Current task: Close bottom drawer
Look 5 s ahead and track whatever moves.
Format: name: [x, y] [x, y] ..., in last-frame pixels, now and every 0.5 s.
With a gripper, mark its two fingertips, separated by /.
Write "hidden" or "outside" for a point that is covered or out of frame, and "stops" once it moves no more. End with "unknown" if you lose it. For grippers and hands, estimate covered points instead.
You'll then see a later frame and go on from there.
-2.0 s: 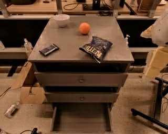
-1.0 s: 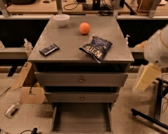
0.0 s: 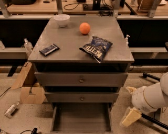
white robot gripper with yellow fingers: [126, 88]/[123, 125] [124, 88]/[119, 125] [117, 98]/[111, 132] [112, 100]/[106, 133] [109, 101]/[104, 133] [105, 108]/[101, 133] [101, 118]/[97, 133] [98, 126]/[95, 133] outside outside outside

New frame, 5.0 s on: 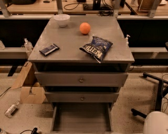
grey wooden drawer with knob: [82, 120] [82, 118] [82, 117] [82, 115] [82, 114] [82, 113] [82, 110] [82, 110] [82, 109] [82, 107] [82, 107]
white robot gripper with yellow fingers: outside [90, 133]/[90, 133] [89, 133]/[89, 133] [89, 133]/[89, 133] [89, 132]/[90, 133] [89, 130]/[89, 131] [89, 126]/[89, 127] [89, 125]/[90, 127] [89, 124]/[90, 125] [90, 121]/[90, 123] [90, 119]/[91, 121]

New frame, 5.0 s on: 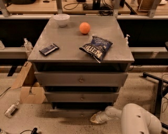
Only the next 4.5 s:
white robot gripper with yellow fingers: [90, 119]/[91, 121] [91, 117]/[91, 119] [91, 115]/[92, 117] [91, 116]/[91, 117] [91, 114]/[91, 121] [92, 113]/[91, 124] [91, 115]/[91, 119] [93, 117]/[94, 119] [102, 118]/[102, 120] [108, 118]/[108, 122]

